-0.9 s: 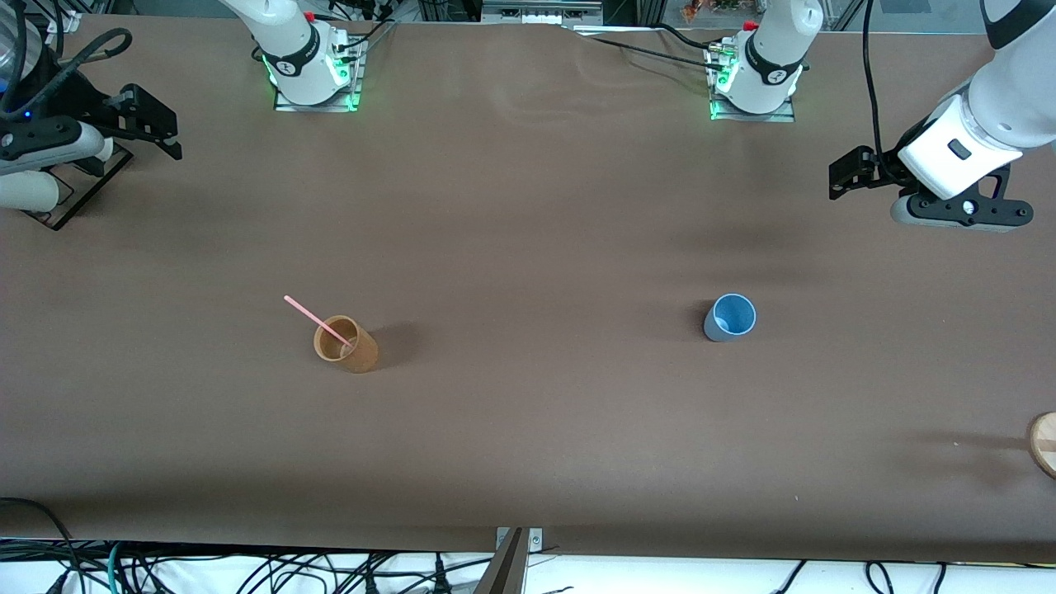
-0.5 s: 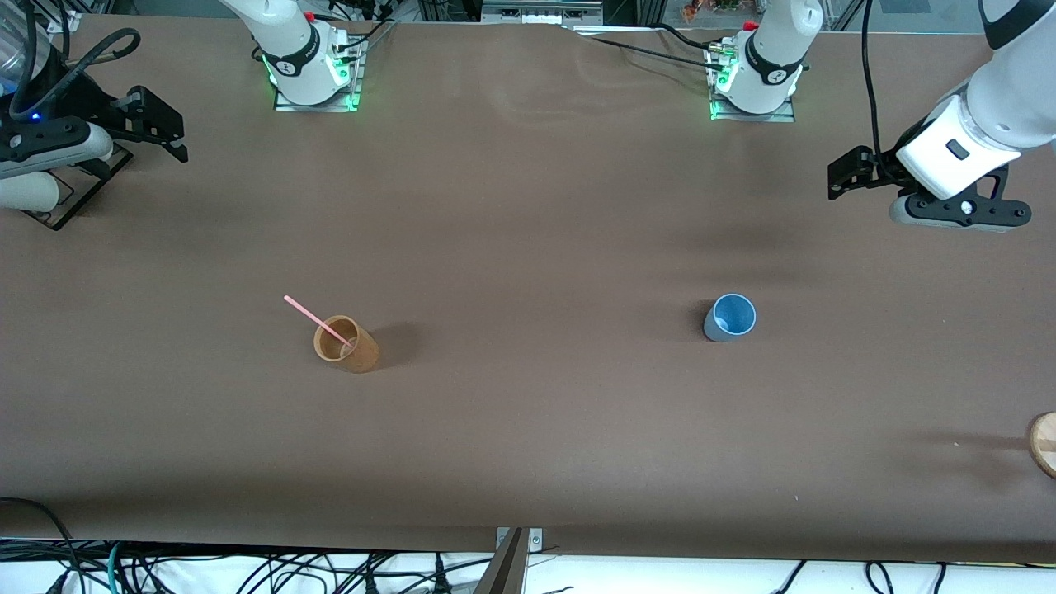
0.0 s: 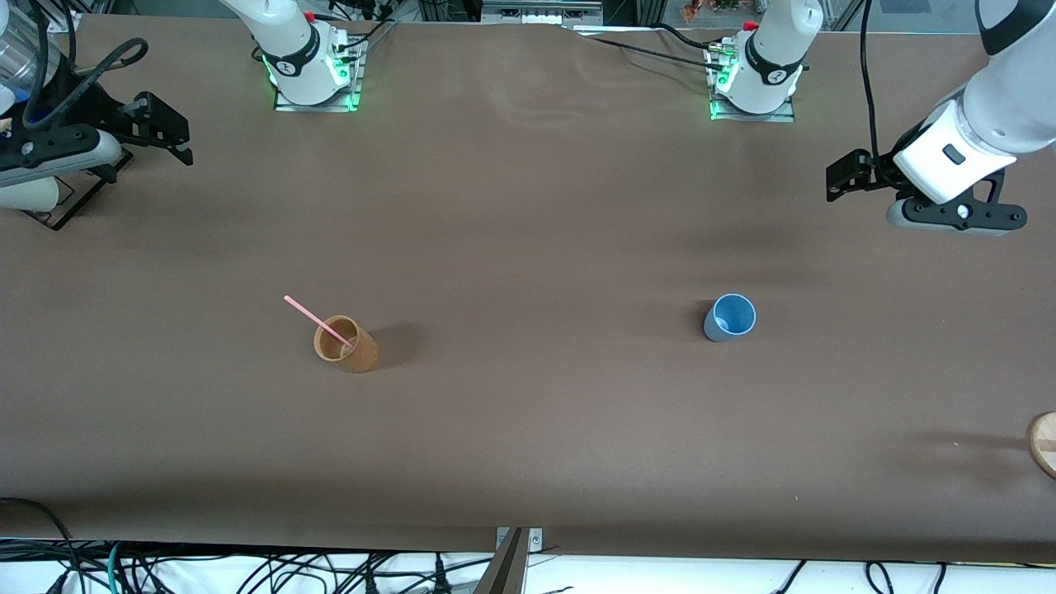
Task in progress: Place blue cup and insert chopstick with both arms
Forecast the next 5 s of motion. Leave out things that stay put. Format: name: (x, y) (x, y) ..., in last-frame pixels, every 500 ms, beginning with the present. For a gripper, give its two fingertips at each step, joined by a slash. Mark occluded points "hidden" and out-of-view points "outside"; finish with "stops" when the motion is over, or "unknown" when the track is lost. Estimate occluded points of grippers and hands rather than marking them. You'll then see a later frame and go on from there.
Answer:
blue cup: (729, 317) (729, 317) (729, 317) (729, 317) (729, 317) (728, 317) (700, 310) (599, 281) hidden hidden (556, 264)
robot's left gripper: (831, 194)/(895, 200) (825, 213)/(888, 218) (803, 237)/(862, 246) (754, 300)/(804, 313) (725, 307)/(768, 322) (735, 317)/(745, 321) (726, 319)/(729, 320) (610, 280)/(613, 280) (572, 267)/(574, 268) (560, 269)/(580, 272) (549, 239)/(599, 248)
robot's right gripper: (117, 177)/(187, 160) (120, 177)/(190, 161) (125, 179)/(194, 163) (126, 179)/(195, 163) (128, 180)/(195, 163) (137, 192)/(203, 175) (215, 257)/(272, 238) (279, 304)/(326, 284) (295, 306)/(322, 293) (305, 306)/(309, 304) (280, 295)/(284, 293)

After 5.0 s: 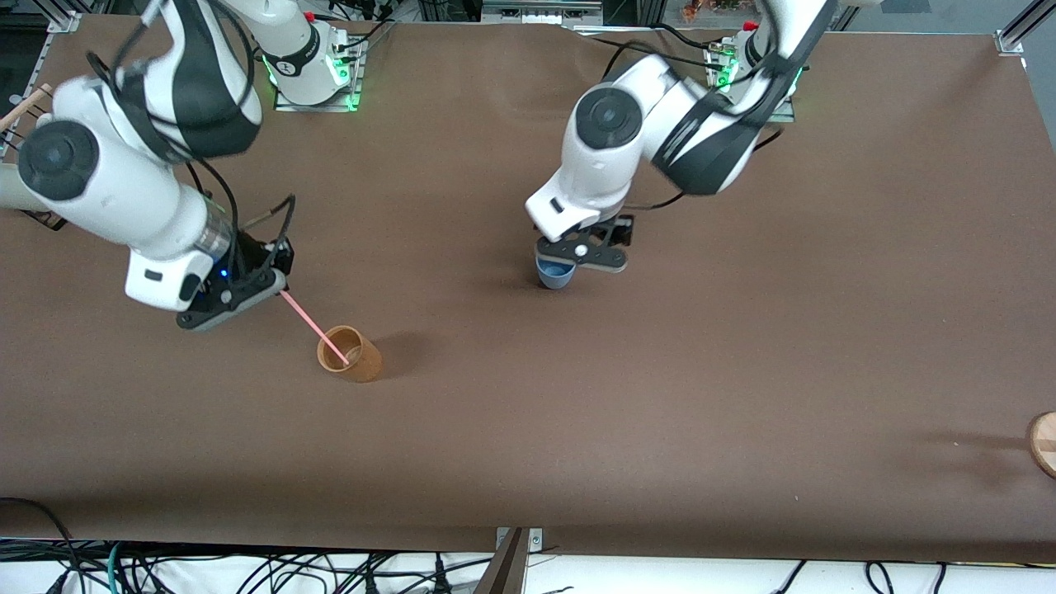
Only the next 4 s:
pink chopstick: (314, 325) (361, 282) (444, 265) (509, 231) (546, 220) (554, 229) stops
robot's left gripper: (554, 236)/(605, 245) (639, 226)/(701, 229) (732, 245)/(797, 257) (824, 243)/(887, 252) (841, 243)/(903, 249) (841, 245)/(904, 252) (842, 246)/(905, 253) (837, 247)/(899, 255) (837, 254)/(900, 261)
robot's right gripper: (278, 291)/(283, 288) (324, 243)/(329, 240) (427, 214)/(432, 212) (510, 166)/(516, 165) (532, 167)/(537, 166) (543, 177)/(548, 177) (531, 184)/(562, 181) (446, 203)/(502, 196) (234, 225)/(298, 214)

